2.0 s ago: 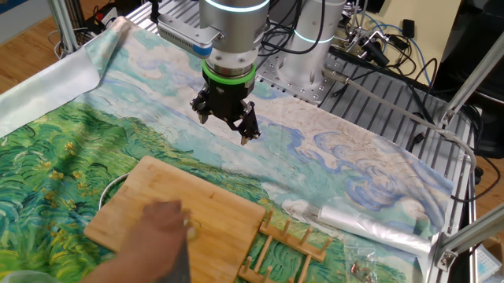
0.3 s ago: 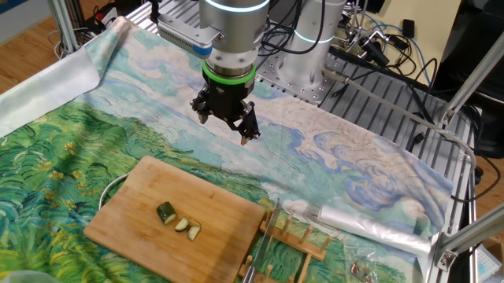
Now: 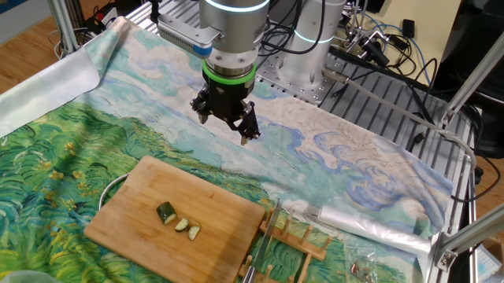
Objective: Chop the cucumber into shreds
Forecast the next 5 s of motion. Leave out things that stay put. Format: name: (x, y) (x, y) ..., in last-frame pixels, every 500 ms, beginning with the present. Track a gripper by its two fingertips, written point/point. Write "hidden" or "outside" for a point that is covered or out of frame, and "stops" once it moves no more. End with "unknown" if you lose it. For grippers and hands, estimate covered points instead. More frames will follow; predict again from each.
gripper: (244, 140)/(205, 120) (241, 140)/(208, 124) (235, 139)/(216, 132) (226, 141)/(226, 141) (228, 141)/(228, 141) (235, 146)/(235, 146) (239, 165)/(239, 165) (244, 179)/(244, 179) (252, 190)/(252, 190) (257, 193)/(257, 193) (258, 193)/(256, 192)

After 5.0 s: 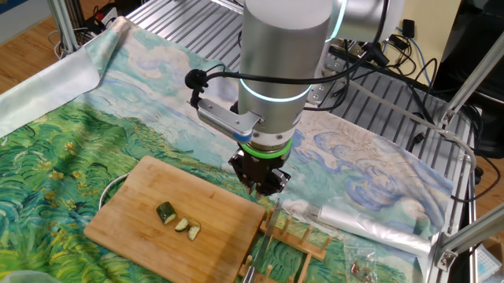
gripper: (258, 193)/(256, 192) (261, 195)/(253, 191) (264, 213)/(256, 208) (265, 235)/(257, 231) (270, 242)/(261, 238) (269, 248)/(260, 244) (268, 252)/(260, 248) (270, 255)/(261, 252) (269, 256)/(264, 254) (268, 255)/(268, 255) (272, 251)/(272, 251)

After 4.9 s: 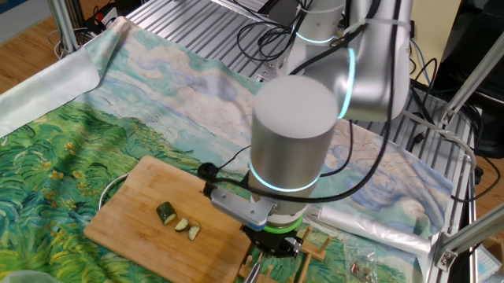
steel kitchen knife: (263, 251) (266, 242) (255, 233) (237, 219) (203, 218) (174, 216) (163, 212) (161, 216) (161, 214) (160, 212) (157, 206)
gripper: (271, 253)/(270, 253) (274, 244)/(274, 244) (273, 223)/(272, 222) (249, 212)/(248, 211) (210, 214)/(209, 213) (187, 209)/(187, 209) (177, 207)/(177, 207) (175, 211)/(175, 211) (175, 210)/(175, 209) (174, 210)/(174, 210) (170, 202)/(170, 202)

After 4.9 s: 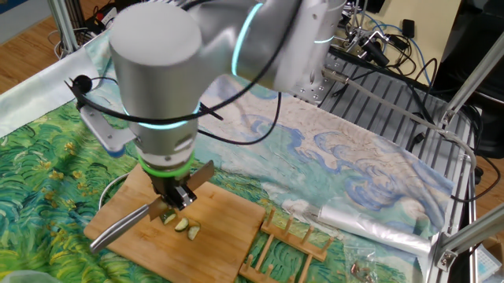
steel kitchen knife: (157, 206) (155, 207) (155, 206) (156, 207) (156, 208) (157, 209) (158, 211) (161, 215) (163, 219) (166, 219) (169, 221)
gripper: (171, 204)/(171, 203) (169, 203)/(168, 203) (170, 203)/(169, 203) (170, 205)/(170, 205) (171, 206)/(171, 206) (172, 209)/(171, 209) (172, 212)/(172, 211) (172, 209)/(171, 209) (179, 214)/(178, 213) (182, 217)/(181, 216) (182, 219)/(182, 219)

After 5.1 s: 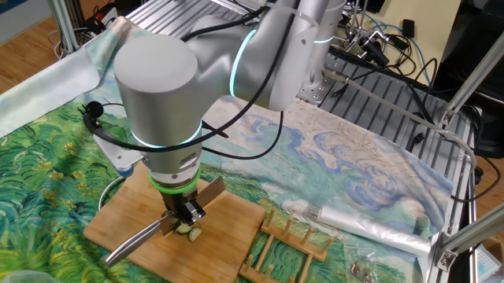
steel kitchen knife: (169, 221) (169, 221) (166, 214) (165, 210) (166, 211) (166, 213) (164, 218) (165, 216) (164, 211) stops
gripper: (184, 219)/(184, 218) (184, 218)/(184, 217) (181, 209)/(181, 209) (181, 206)/(181, 205) (181, 210)/(180, 209) (182, 210)/(181, 210) (180, 213)/(180, 213) (181, 212)/(180, 211) stops

